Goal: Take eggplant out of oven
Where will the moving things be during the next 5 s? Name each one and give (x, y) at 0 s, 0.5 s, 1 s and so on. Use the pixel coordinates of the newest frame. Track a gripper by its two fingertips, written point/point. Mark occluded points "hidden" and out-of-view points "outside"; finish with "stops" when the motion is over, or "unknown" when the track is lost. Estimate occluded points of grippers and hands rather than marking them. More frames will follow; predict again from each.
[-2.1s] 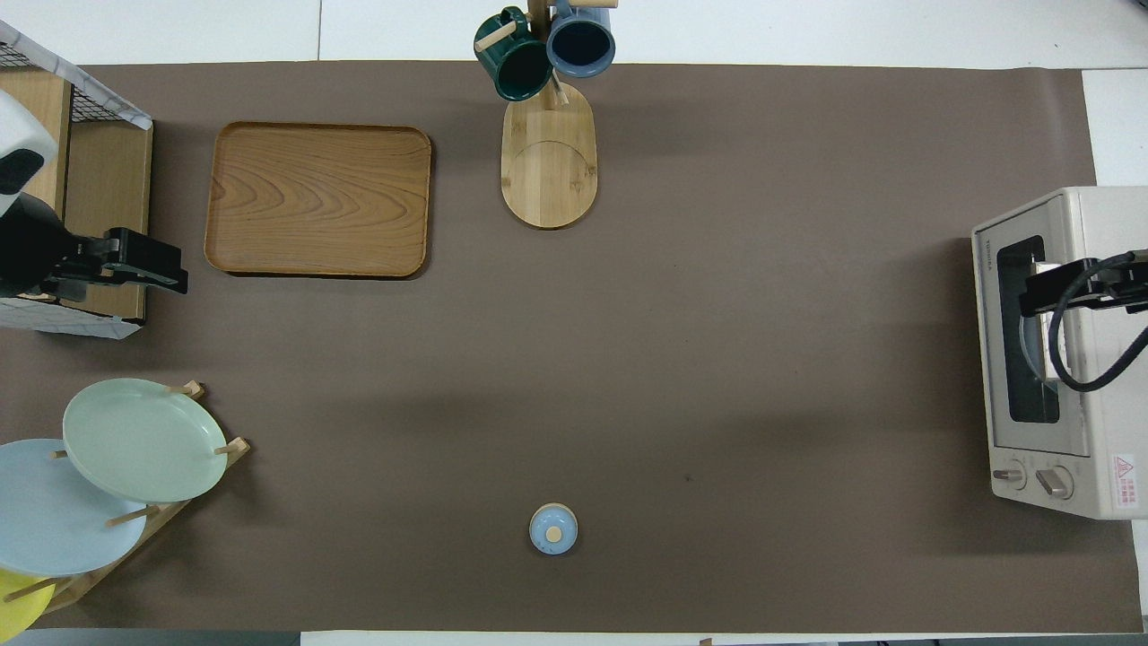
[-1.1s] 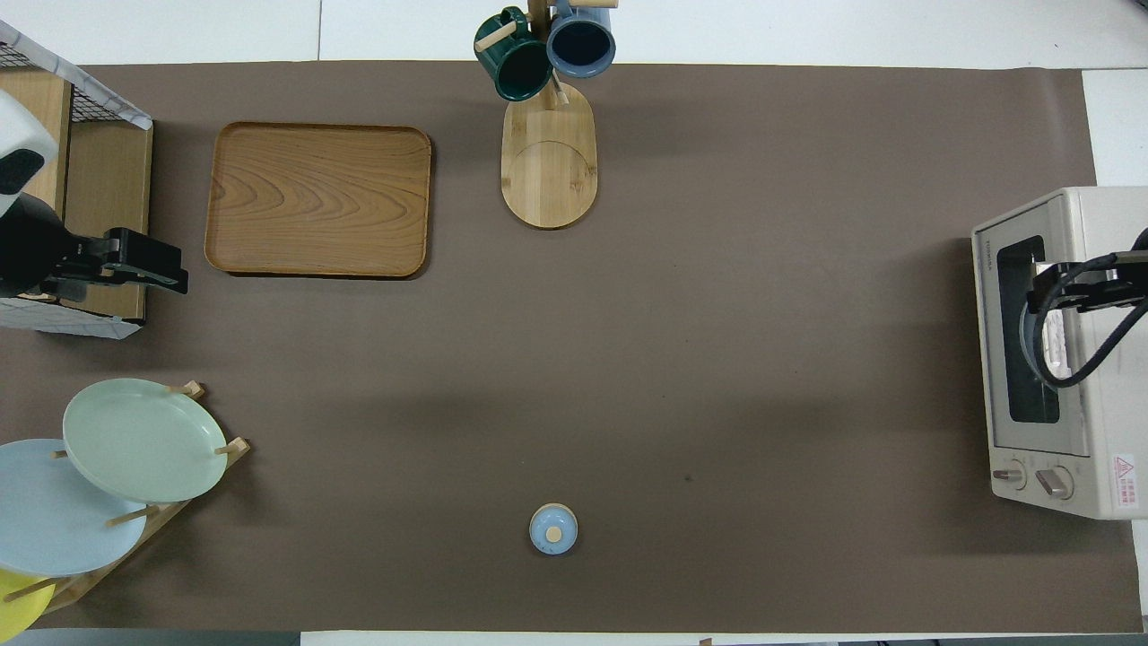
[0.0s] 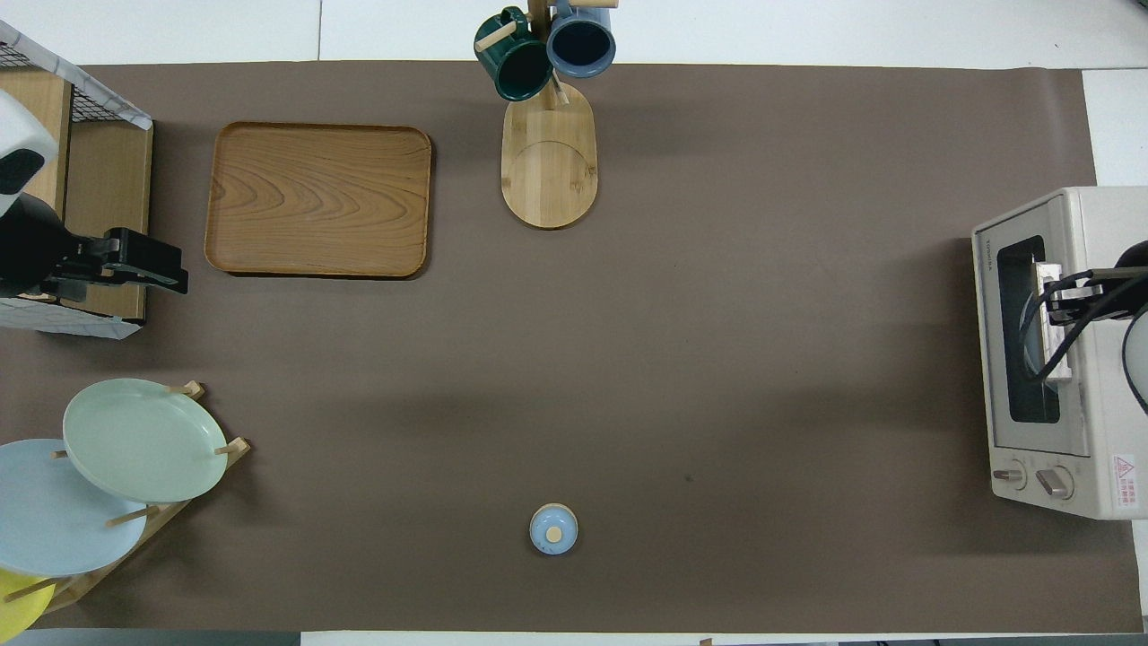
toaster oven door: (1031, 327) (1031, 327) (1030, 327) (1014, 328) (965, 332) (946, 335) (938, 336) stops
robot's right gripper: (1057, 309)/(1056, 309) (1067, 302)/(1066, 302) (1062, 302)/(1061, 302) (1004, 305)/(1003, 305) (928, 310)/(927, 310) (891, 315)/(891, 315) (864, 320)/(864, 320) (859, 321)/(858, 321) (902, 311)/(891, 310) (988, 317)/(940, 309) (950, 335)/(924, 332)

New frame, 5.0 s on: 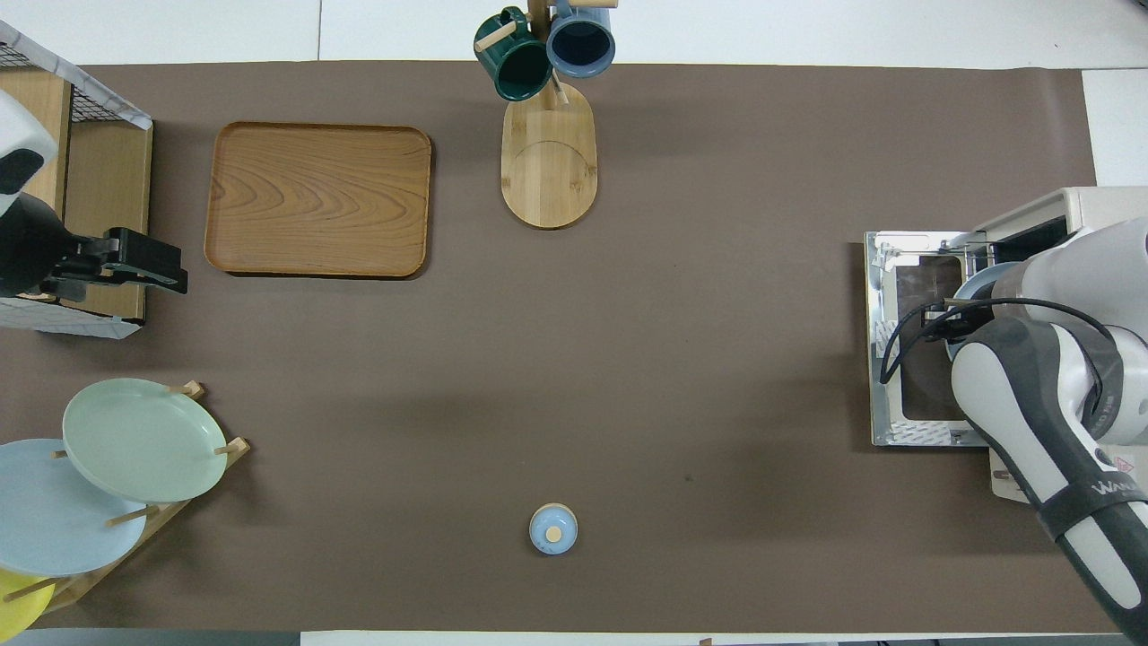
light blue plate: (1015, 330) (979, 319) hidden (638, 359) (552, 378) stops
dark purple eggplant: hidden hidden (816, 334) (666, 364) (578, 381) hidden hidden (570, 384) stops
robot's left gripper: (174, 279)/(77, 287) (174, 279)/(77, 287) (174, 279)/(77, 287) (174, 279)/(77, 287) (175, 280)/(79, 287) (179, 280)/(83, 287) (238, 278)/(144, 283) (490, 316)/(413, 313) (567, 346)/(501, 340) (584, 355)/(523, 347) (578, 356)/(534, 350)
robot's right gripper: (950, 335)/(925, 333) (923, 332)/(920, 332) (719, 340)/(717, 341) (521, 357)/(519, 356) (489, 378)/(487, 378) (501, 361)/(475, 358) (709, 317)/(702, 316) (799, 330)/(799, 330) (825, 333)/(824, 334) (858, 333)/(857, 333) (945, 321)/(944, 321)

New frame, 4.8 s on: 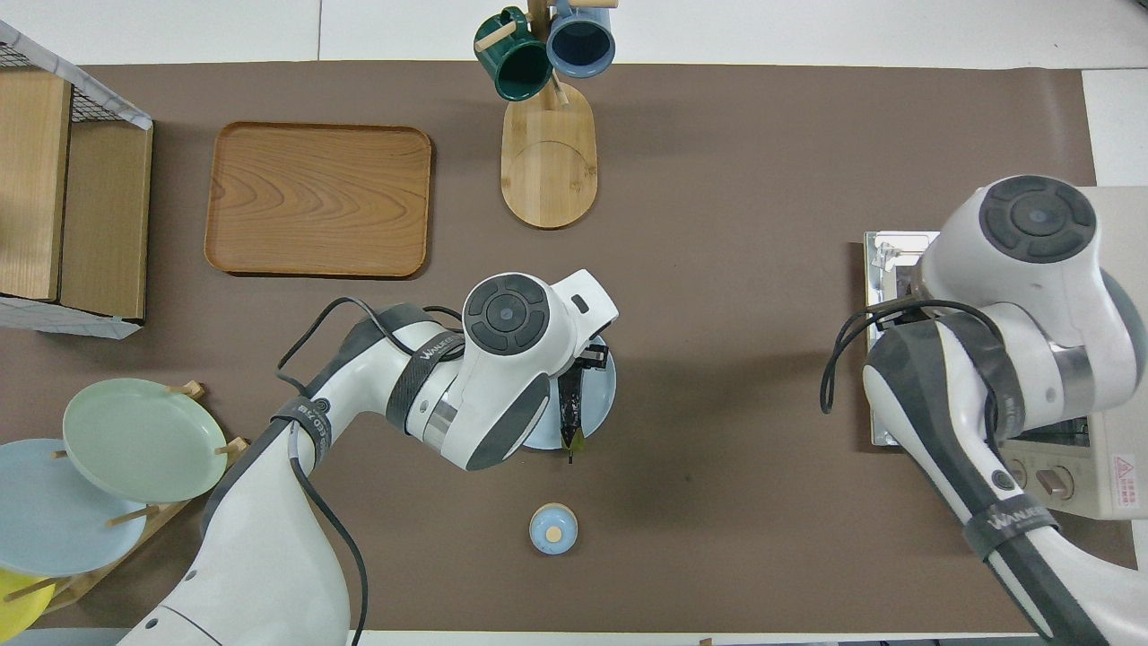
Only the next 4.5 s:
toaster oven door: (929, 337) (929, 337) (929, 337) (929, 337) (931, 337) (956, 333) (1031, 327) stops
dark purple eggplant: (570, 386) (562, 384) (523, 356) (395, 276) (321, 223) (318, 214) stops
robot's left gripper: (582, 356)/(528, 348) (568, 354)/(543, 351) (503, 290)/(476, 290) (335, 206)/(308, 210) (317, 183)/(293, 183) (323, 188)/(283, 185) (224, 161)/(150, 165) (121, 230)/(27, 240) (162, 278)/(70, 286) (134, 307)/(35, 315)
robot's right gripper: (909, 321)/(908, 321) (905, 318)/(904, 318) (847, 327)/(846, 327) (837, 339)/(836, 339) (857, 332)/(857, 332) (906, 317)/(905, 318) (1054, 310)/(1053, 310) (1090, 296)/(1085, 297) (1111, 293)/(1036, 304) (1120, 303)/(1025, 314)

